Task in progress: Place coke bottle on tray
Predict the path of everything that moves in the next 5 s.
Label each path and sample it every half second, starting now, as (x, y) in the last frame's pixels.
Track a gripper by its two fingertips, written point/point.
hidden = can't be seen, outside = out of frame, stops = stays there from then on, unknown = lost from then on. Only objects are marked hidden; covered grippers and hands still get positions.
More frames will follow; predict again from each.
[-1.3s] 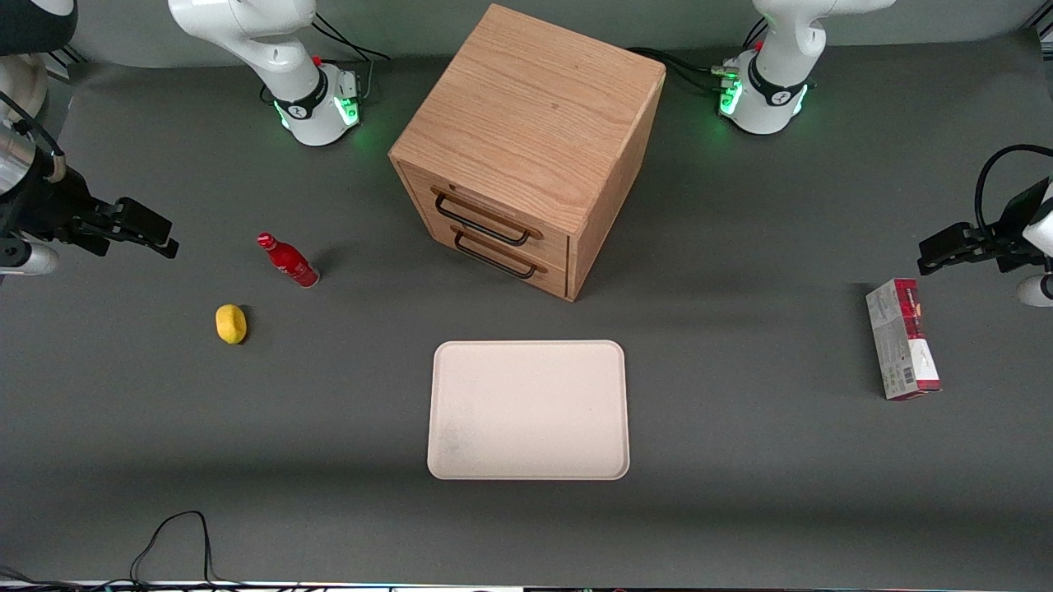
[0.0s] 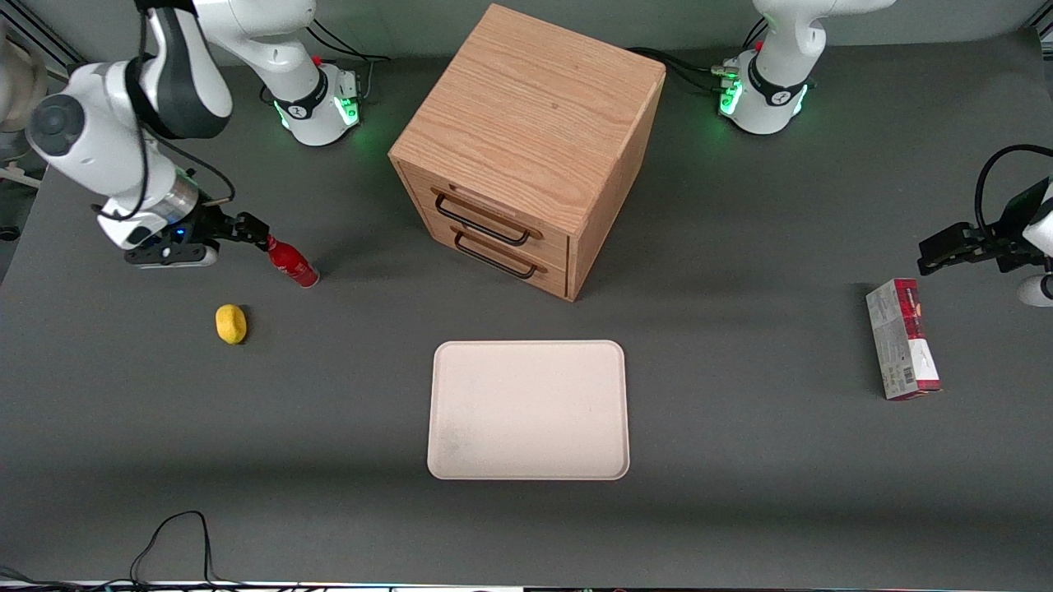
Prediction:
red coke bottle: (290, 261) (290, 261) (289, 262) (282, 274) (273, 285) (264, 297) (283, 316) (384, 356) (440, 412) (447, 434) (448, 435)
gripper: (220, 250)/(266, 248) (249, 249)/(291, 245) (260, 252)/(283, 250) (258, 263)/(274, 262) (229, 279)/(247, 277) (188, 278)/(209, 277) (256, 304)/(278, 303) (360, 343)/(382, 343) (418, 402)/(438, 402) (429, 427)/(448, 428) (420, 426)/(460, 427)

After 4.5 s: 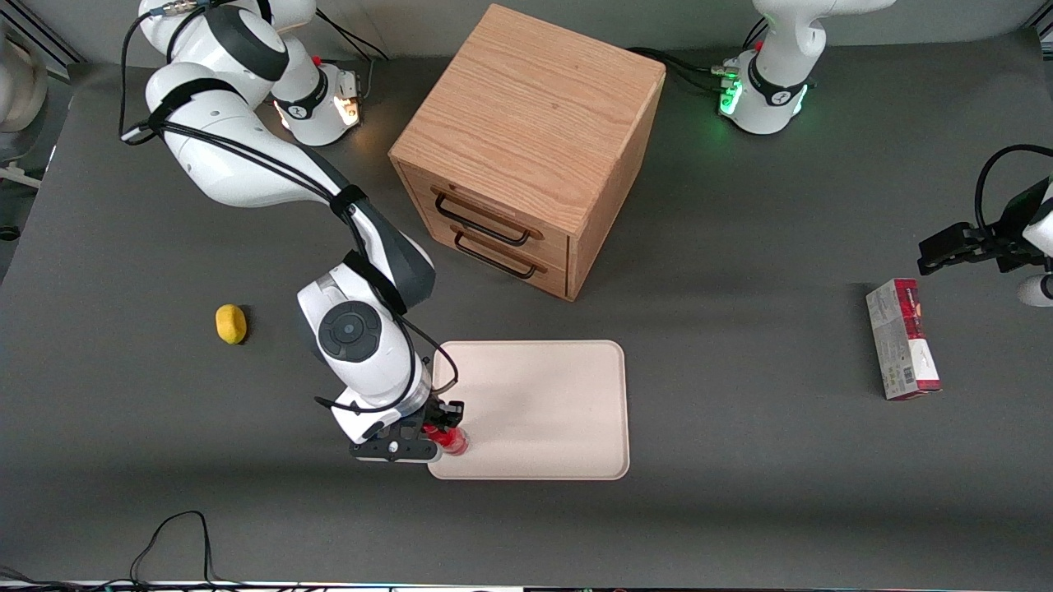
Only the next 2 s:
gripper: (428, 428)/(446, 428) (418, 427)/(462, 428) (348, 405)/(404, 409) (215, 316)/(273, 321) (146, 233)/(204, 234)

